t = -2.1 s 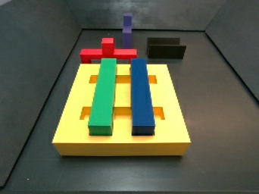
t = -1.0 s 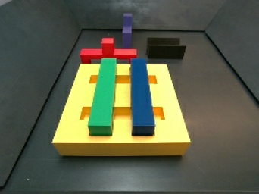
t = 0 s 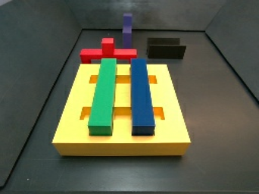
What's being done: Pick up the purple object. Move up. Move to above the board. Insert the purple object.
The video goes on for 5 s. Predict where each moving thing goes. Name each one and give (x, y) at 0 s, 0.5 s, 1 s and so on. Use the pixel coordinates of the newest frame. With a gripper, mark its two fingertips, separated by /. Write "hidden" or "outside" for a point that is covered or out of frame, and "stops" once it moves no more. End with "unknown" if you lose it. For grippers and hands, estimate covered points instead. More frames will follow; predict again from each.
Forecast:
purple three-legged block: (127, 32) (127, 32) (127, 32) (127, 32) (127, 32) (127, 32) (127, 32) (128, 32) (129, 32) (129, 30) (129, 17)
robot gripper: outside outside (136, 6)/(136, 0) (134, 14)/(133, 7) (131, 21)/(131, 15) (129, 27)/(129, 21) (128, 27)/(128, 22) (128, 25)/(128, 22) (129, 24)/(129, 22) (129, 22)/(129, 20) (129, 19)/(129, 16)

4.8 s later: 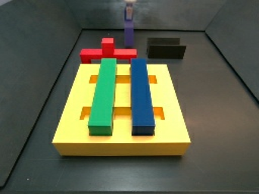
purple three-legged block: (129, 28) (129, 2) hidden hidden (138, 0) (130, 0) (125, 0) (121, 6) (113, 37) (105, 68) (107, 77)
robot gripper: (129, 19)/(129, 16) outside outside outside outside outside outside outside outside (117, 58)/(87, 59) (119, 69)/(89, 70)

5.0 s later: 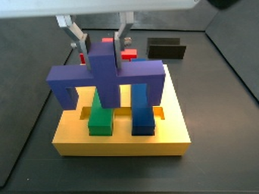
purple three-legged block: (107, 77) (118, 90) (123, 88) (119, 86) (119, 85) (121, 84) (121, 86) (122, 84) (125, 78) (132, 71) (136, 72)
robot gripper: (119, 69)/(89, 70) (131, 83)/(103, 84) (136, 81)/(108, 83) (131, 79)/(104, 81) (131, 79)/(104, 80) (133, 78)/(107, 79) (133, 79)/(107, 80) (134, 77)/(107, 78) (137, 72)/(109, 73) (145, 62)/(115, 64) (150, 63)/(120, 66)

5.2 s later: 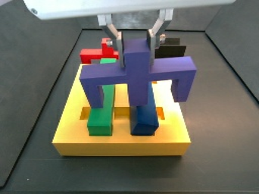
purple three-legged block: (138, 74) (137, 76) (135, 77) (129, 76) (125, 76) (130, 74) (139, 71) (134, 75) (129, 78) (125, 80) (122, 80)
robot gripper: (152, 65)/(123, 68) (150, 67)/(122, 69) (148, 69)/(120, 71) (142, 70)/(114, 72) (138, 70)/(109, 73) (142, 68)/(114, 71) (153, 64)/(124, 68) (148, 67)/(120, 70) (143, 70)/(115, 72) (139, 72)/(112, 74) (136, 73)/(109, 75)

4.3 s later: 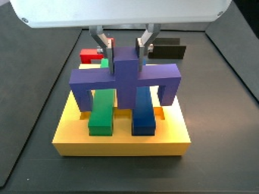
purple three-legged block: (125, 79) (123, 80) (121, 81) (119, 82) (119, 86) (120, 91) (121, 95) (121, 95) (122, 94) (124, 93) (125, 93)
robot gripper: (140, 72)/(113, 74) (137, 73)/(110, 74) (135, 74)/(108, 75) (133, 75)/(106, 76) (132, 79)/(106, 80) (133, 84)/(108, 85) (134, 89)/(109, 90) (134, 88)/(109, 89) (135, 88)/(110, 89) (137, 87)/(112, 87) (139, 86)/(114, 86)

